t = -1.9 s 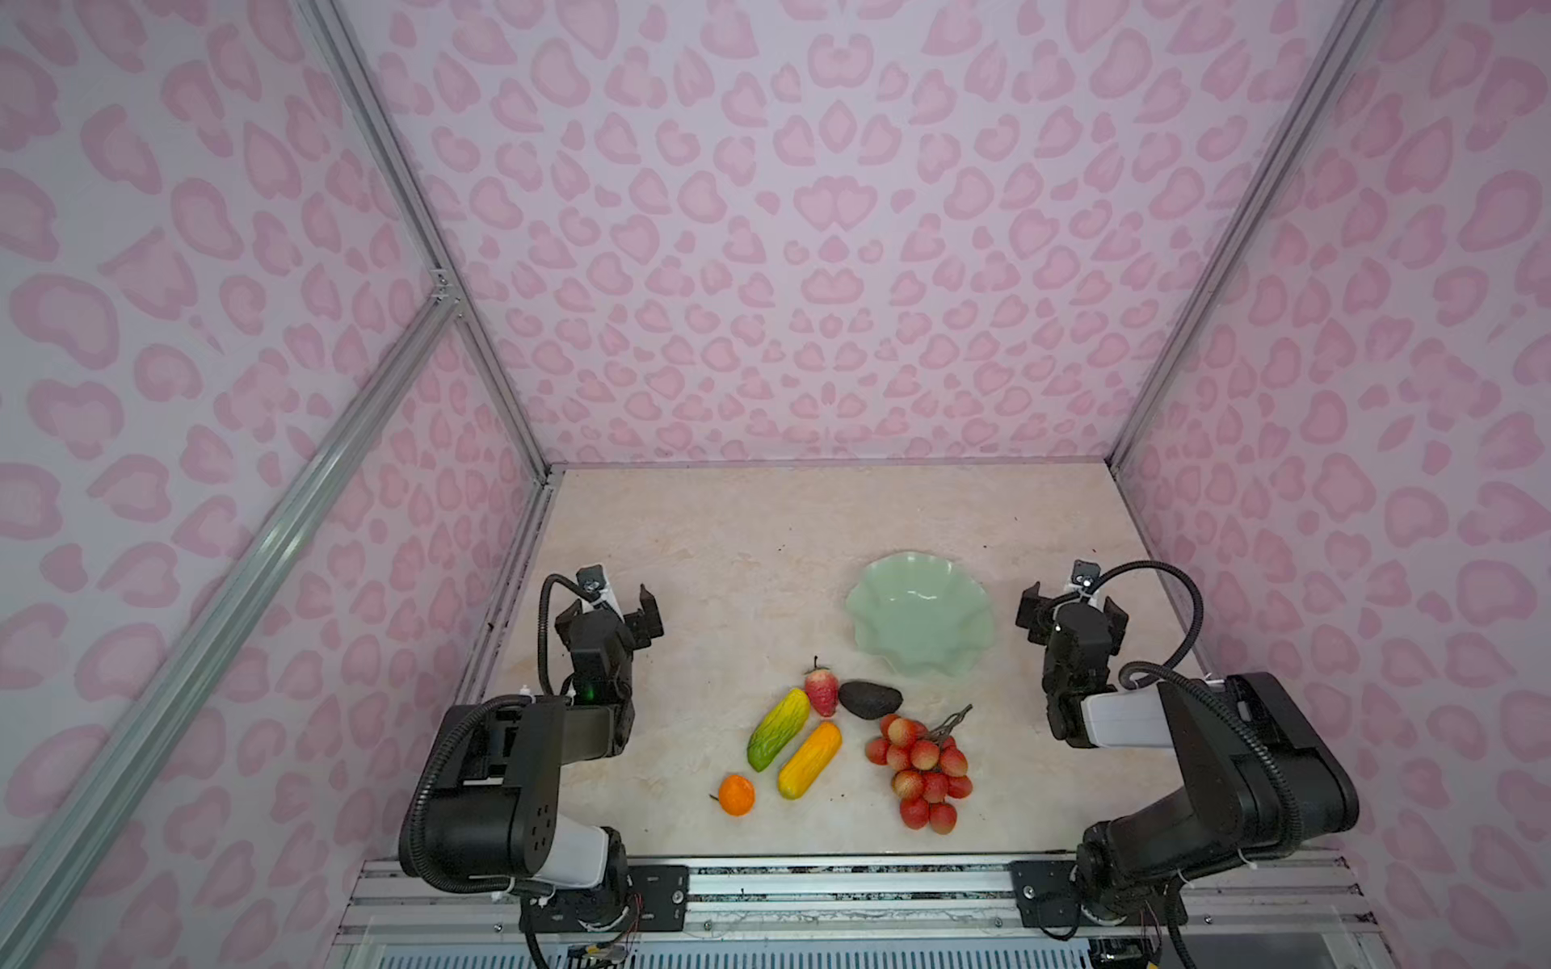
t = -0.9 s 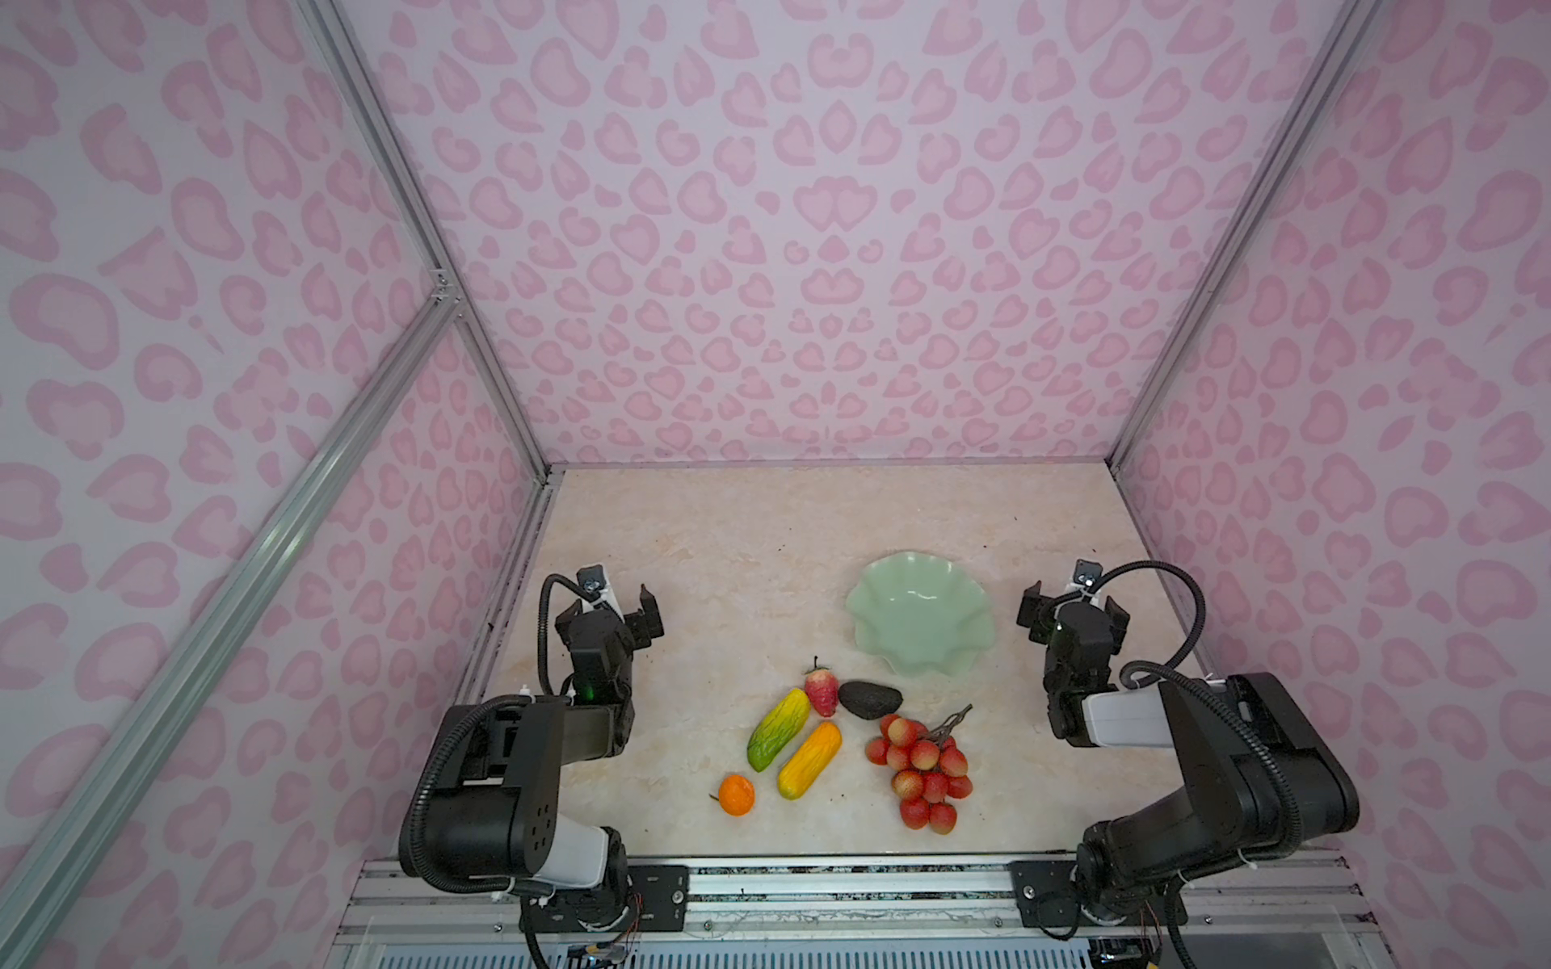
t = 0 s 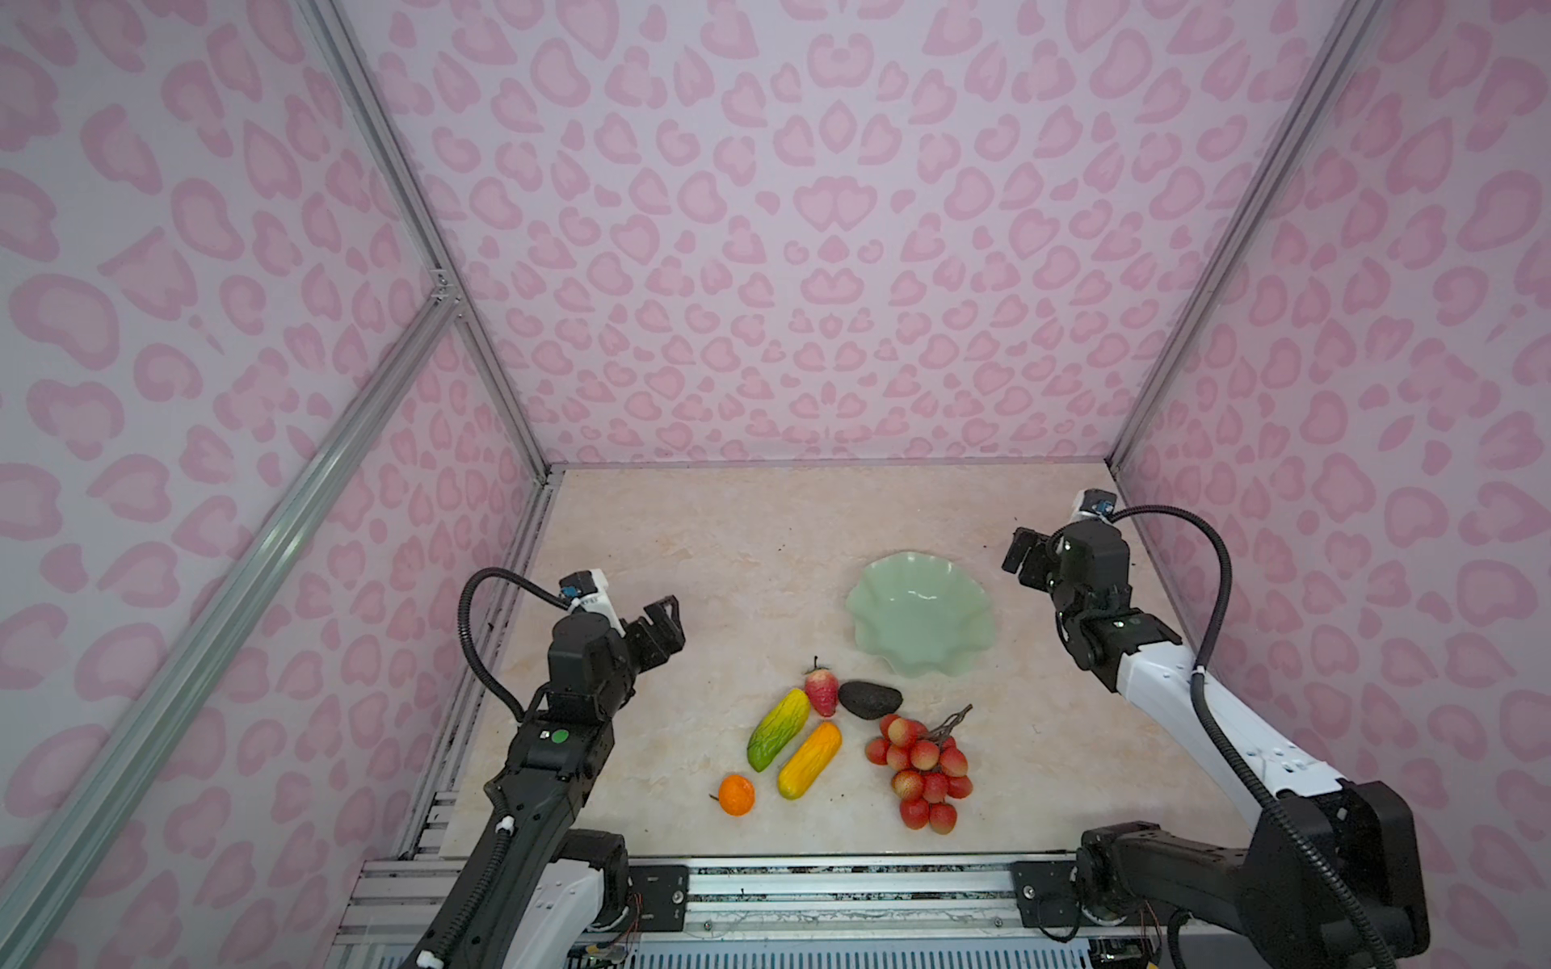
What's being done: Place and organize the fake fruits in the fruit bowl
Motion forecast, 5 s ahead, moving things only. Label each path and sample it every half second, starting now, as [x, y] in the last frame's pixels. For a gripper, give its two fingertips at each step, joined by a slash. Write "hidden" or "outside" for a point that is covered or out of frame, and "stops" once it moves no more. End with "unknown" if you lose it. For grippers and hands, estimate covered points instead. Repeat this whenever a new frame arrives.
small orange: [734, 792] [734, 792] [734, 792] hidden hidden hidden [919, 635] hidden [938, 633] stops
dark avocado: [870, 698] [870, 698] [870, 698] [870, 698] [870, 698] [870, 698] [870, 698] [870, 698] [868, 697] [858, 696] [873, 643]
robot's left gripper: [627, 621]/[675, 601] [697, 745]/[738, 730] [715, 797]/[748, 789] [737, 749]/[759, 746] [838, 619]/[863, 627] [888, 599]/[909, 608] [883, 590]/[922, 605] [724, 567]/[781, 570] [628, 673]/[681, 653] [624, 685]/[677, 662] [631, 688]/[684, 666]
robot's right gripper: [1017, 532]/[1080, 551] [971, 546]/[1029, 556] [967, 551]/[1025, 560] [965, 556]/[1022, 566] [971, 553]/[1029, 564] [981, 565]/[1039, 579] [974, 569]/[1027, 580] [871, 651]/[917, 631] [841, 705]/[878, 672] [848, 712]/[869, 688] [831, 630]/[849, 616]

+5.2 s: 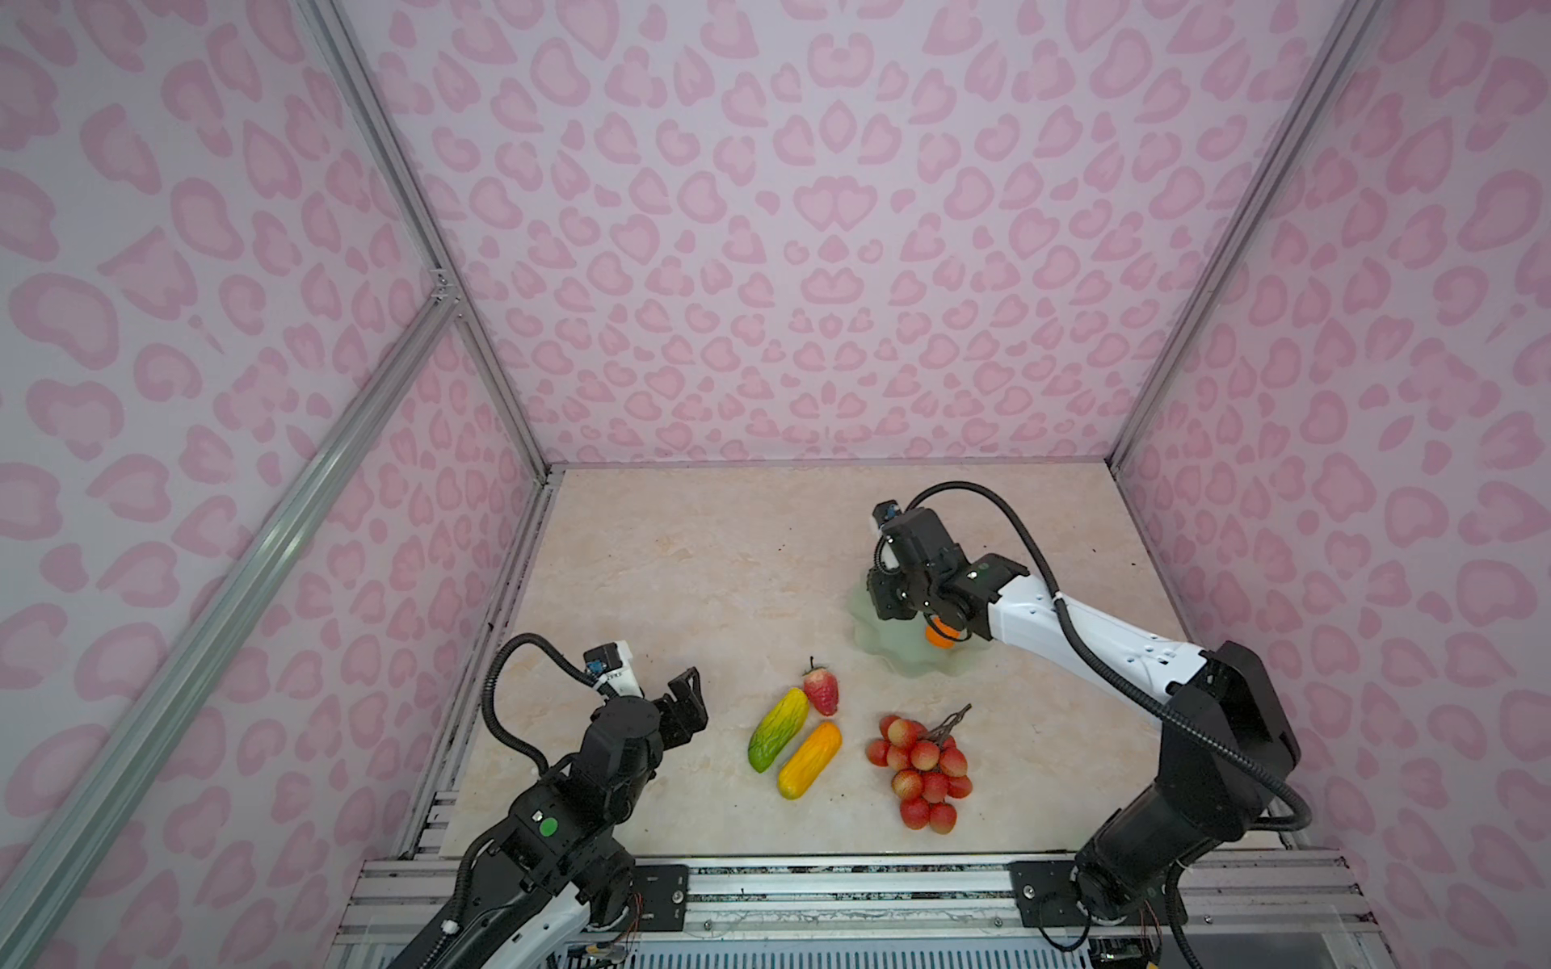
green-yellow papaya: [778, 727] [778, 727] [779, 728] [806, 698] [869, 621] [892, 606] [892, 632] stops
red apple: [822, 688] [822, 688] [822, 688] [819, 690] [811, 694] [807, 697] [807, 698] [807, 698] [807, 698] [807, 697] [874, 639]
robot's left gripper: [643, 690]/[696, 672] [704, 702]/[750, 699] [747, 715]/[791, 721] [773, 715]/[796, 719] [848, 609]/[871, 616] [888, 596]/[910, 602] [865, 543]/[907, 551] [676, 628]/[734, 617] [632, 683]/[682, 661] [630, 689]/[681, 666] [659, 687]/[712, 672]
robot's right gripper: [871, 586]/[891, 580] [887, 593]/[908, 591] [881, 580]/[924, 578] [910, 553]/[959, 552] [943, 558]/[994, 562] [961, 577]/[1013, 581] [956, 580]/[1007, 583] [834, 655]/[876, 634] [797, 699]/[834, 678] [791, 697]/[810, 686] [842, 593]/[858, 589]

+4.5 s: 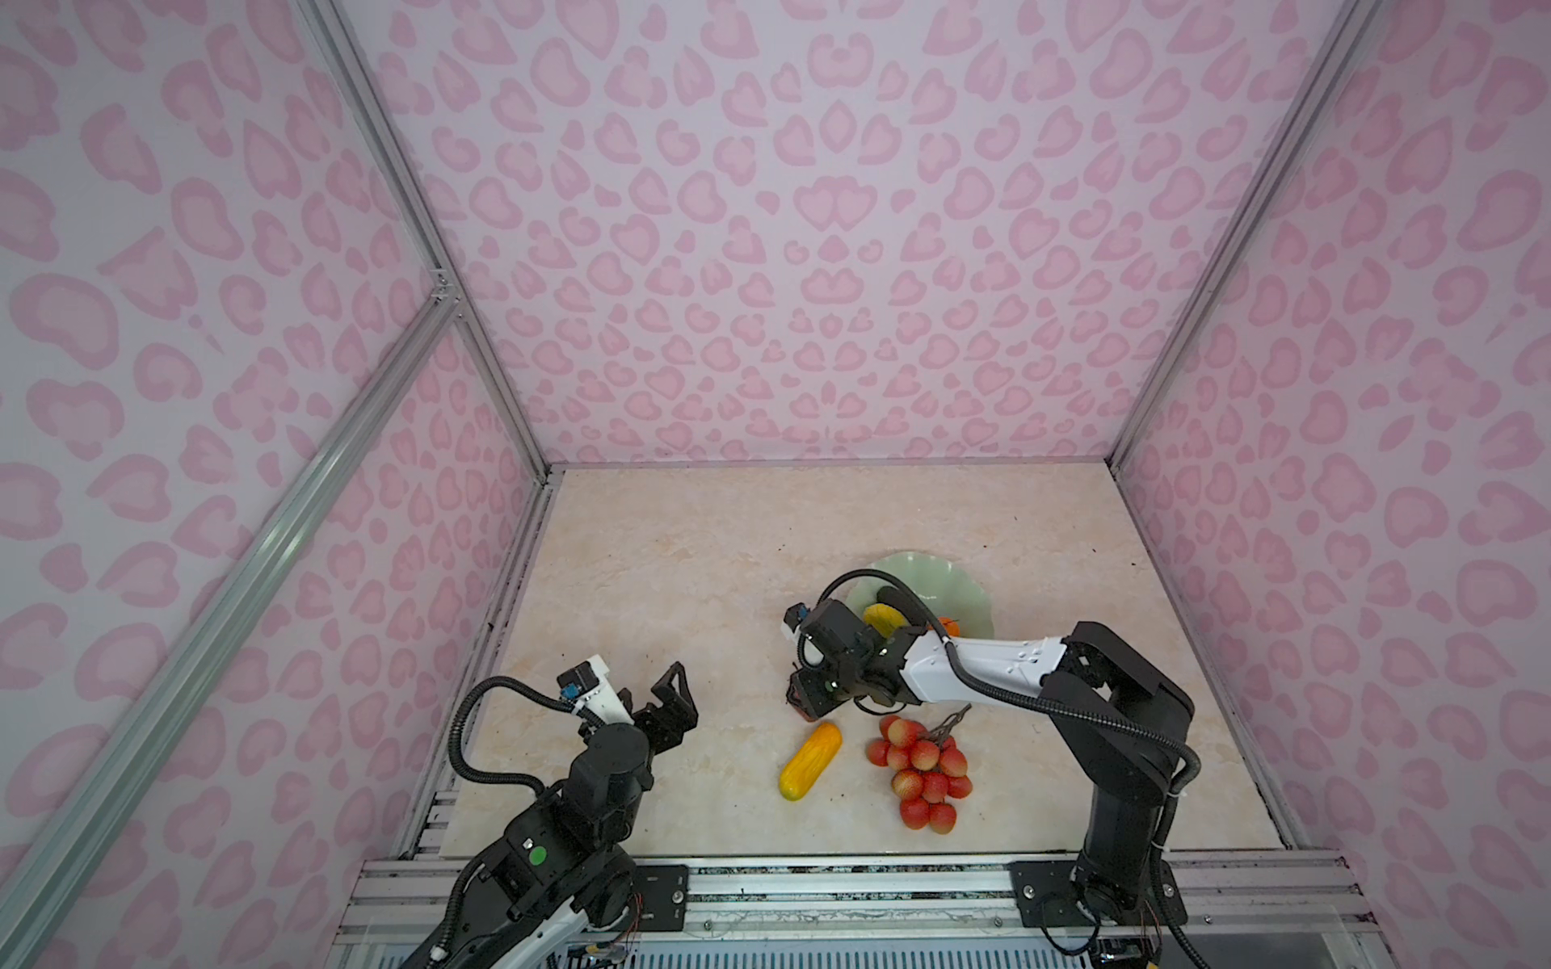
red apple: [807, 698] [873, 639] [935, 585] [926, 603] [926, 601] [926, 601] hidden [928, 598] stops
long yellow fruit: [809, 758] [809, 758] [809, 758] [813, 761] [848, 723] [897, 654] [927, 631] [945, 642] stops
bunch of red grapes: [921, 768] [921, 768] [921, 768] [921, 768] [921, 768] [921, 768] [921, 768] [921, 768] [921, 768] [914, 764] [897, 726]
robot's left gripper: [630, 689]/[681, 666] [659, 687]/[712, 672] [767, 698]/[810, 706] [806, 726]/[839, 737] [841, 705]/[857, 712] [925, 612]/[940, 622] [935, 599]/[960, 615] [902, 512]/[944, 532] [715, 548]/[776, 556] [661, 652]/[714, 640] [649, 657]/[702, 642]
robot's right gripper: [791, 697]/[810, 686] [842, 593]/[858, 589] [918, 580]/[938, 580] [918, 565]/[958, 569] [938, 557]/[981, 563] [971, 572]/[1014, 582] [976, 618]/[1017, 630] [946, 668]/[982, 680] [925, 699]/[953, 711] [926, 702]/[935, 706] [893, 669]/[896, 670]

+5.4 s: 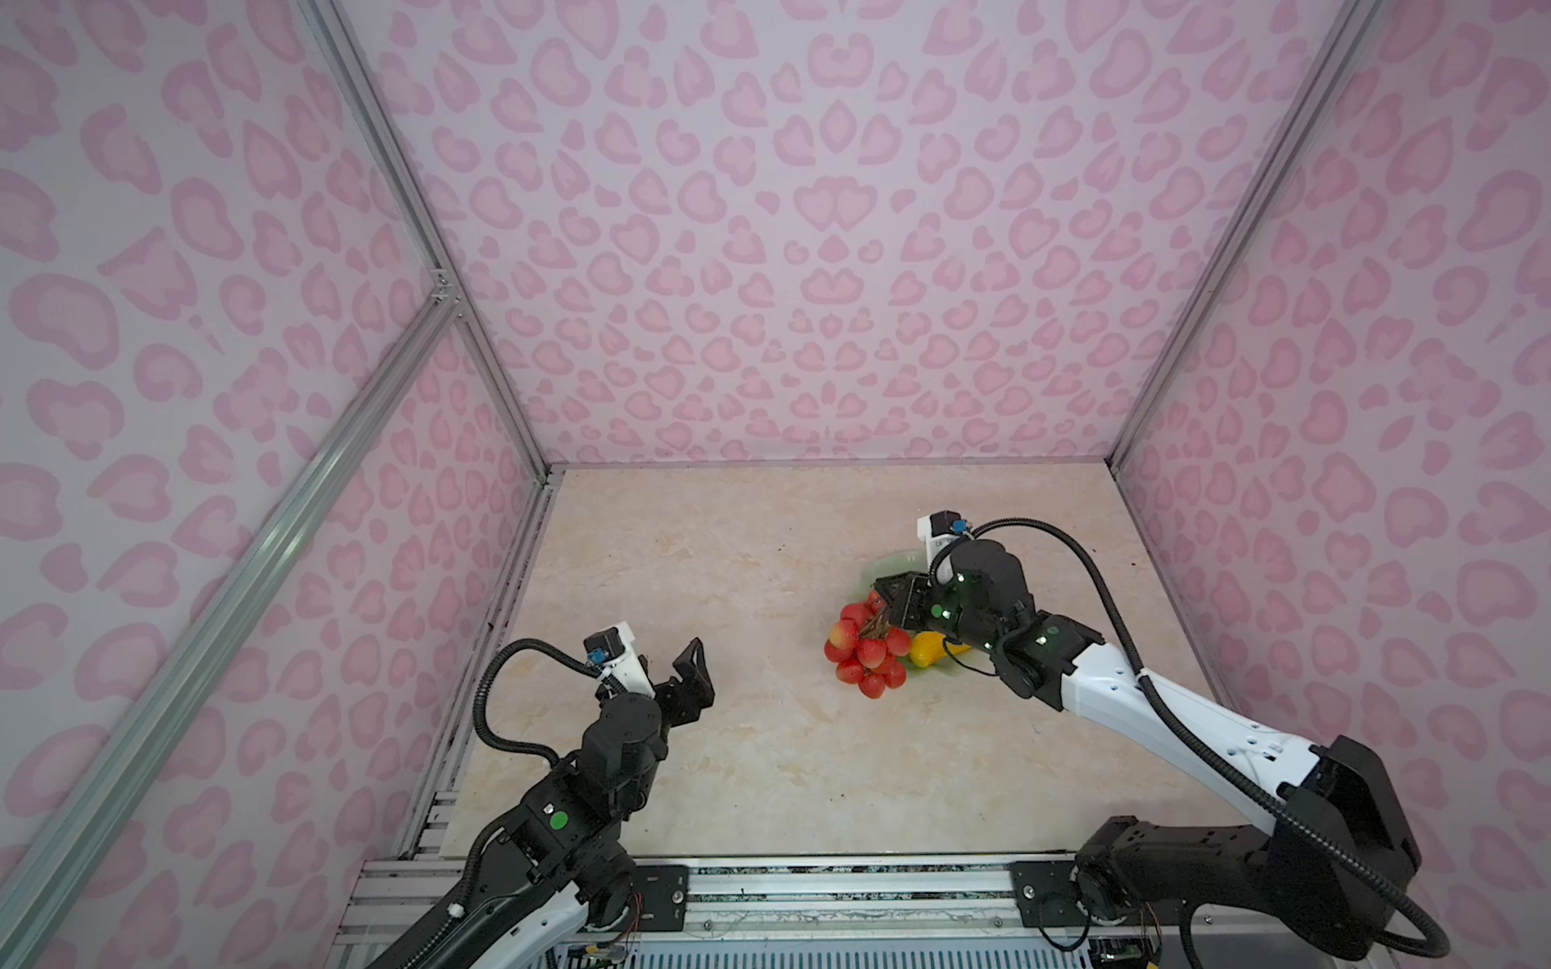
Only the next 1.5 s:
bunch of red grapes: [870, 644] [900, 608] stops
robot's left gripper: [646, 657]/[699, 641] [631, 662]/[686, 645] [597, 638]/[668, 620] [557, 645]/[621, 625]
robot's right gripper: [876, 584]/[879, 584] [925, 552]/[927, 553] [942, 533]/[988, 552] [1023, 592]/[1090, 603]

